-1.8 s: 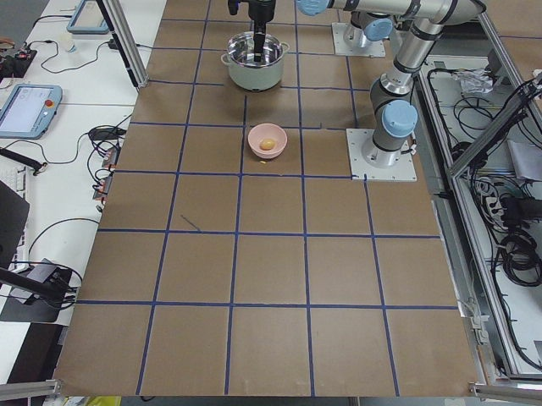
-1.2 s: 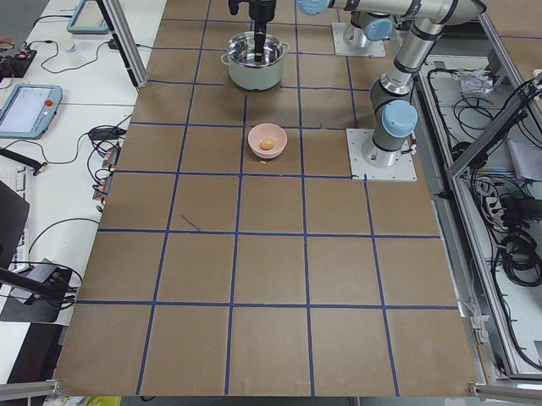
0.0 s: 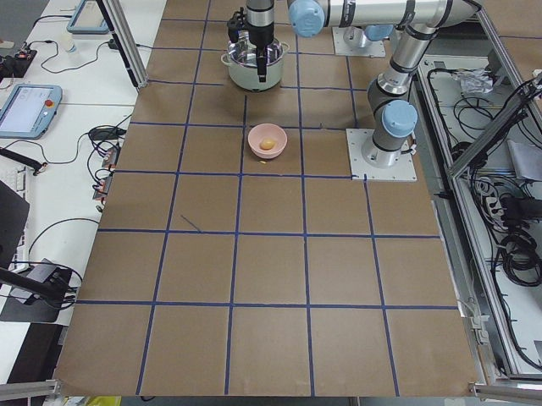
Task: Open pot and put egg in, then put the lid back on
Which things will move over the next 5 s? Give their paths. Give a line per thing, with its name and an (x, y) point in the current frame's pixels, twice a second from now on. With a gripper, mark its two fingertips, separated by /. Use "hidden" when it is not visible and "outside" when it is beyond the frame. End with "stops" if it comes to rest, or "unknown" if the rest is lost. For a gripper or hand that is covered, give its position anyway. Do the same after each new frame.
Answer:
glass pot lid: (255, 48) (255, 48) (255, 48) (255, 48) (255, 48) (254, 48) (251, 40) (245, 26) (240, 12) (241, 8) (242, 3)
robot's left gripper: (262, 79)/(262, 62) (263, 122)/(264, 104) (262, 138)/(263, 120) (263, 146)/(264, 128) (262, 148)/(264, 130) (264, 150)/(264, 132) (267, 151)/(268, 134) (267, 152)/(269, 135) (269, 153)/(270, 136) (269, 154)/(270, 137) (269, 153)/(270, 142)
robot's right gripper: (255, 8)/outside (253, 12)/(258, 1) (250, 34)/(255, 23) (255, 42)/(258, 30) (258, 46)/(260, 34) (257, 45)/(258, 39) (250, 34)/(251, 27) (244, 19)/(245, 13) outside outside outside

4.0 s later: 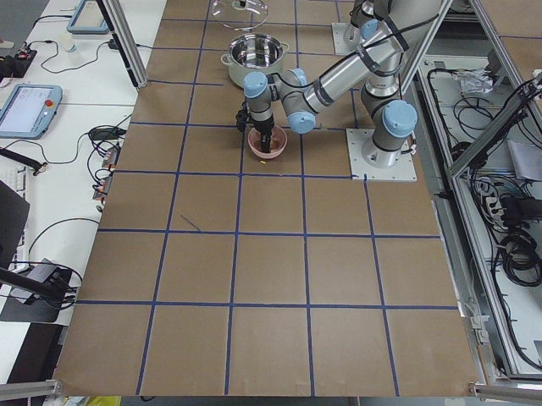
brown egg: (268, 145) (267, 145) (266, 145) (261, 140) (253, 131) (245, 123) (243, 75) (245, 57) (248, 56) hidden hidden
robot's left gripper: (269, 153)/(270, 136) (269, 154)/(270, 137) (269, 153)/(270, 142) (268, 152)/(268, 143) (257, 148)/(258, 139) (245, 125)/(246, 115) (243, 78)/(245, 70) (246, 59)/(249, 51) (249, 60)/(253, 54) (250, 62)/(254, 55) (248, 59)/(255, 48)

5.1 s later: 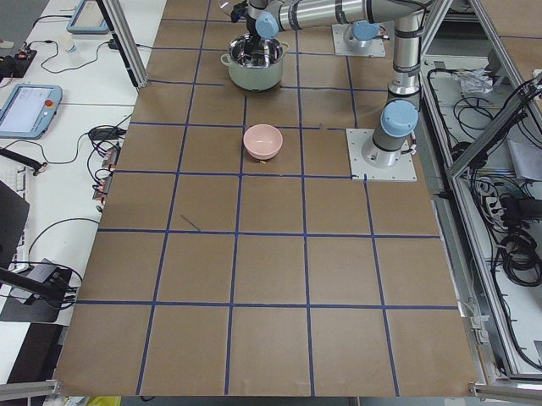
glass pot lid: (245, 3) (246, 7) (247, 11) (250, 26) (254, 41) (254, 44) stops
robot's left gripper: (248, 58)/(255, 47) (247, 64)/(251, 49) (264, 62)/(264, 45) (265, 59)/(265, 41) (262, 64)/(262, 46) stops
robot's right gripper: outside outside (252, 18)/(254, 12) (253, 35)/(255, 29) (256, 39)/(257, 33) (257, 41)/(258, 35) (257, 43)/(258, 37) (257, 43)/(258, 37) (256, 43)/(258, 32) (241, 23)/(244, 12) (239, 1)/outside

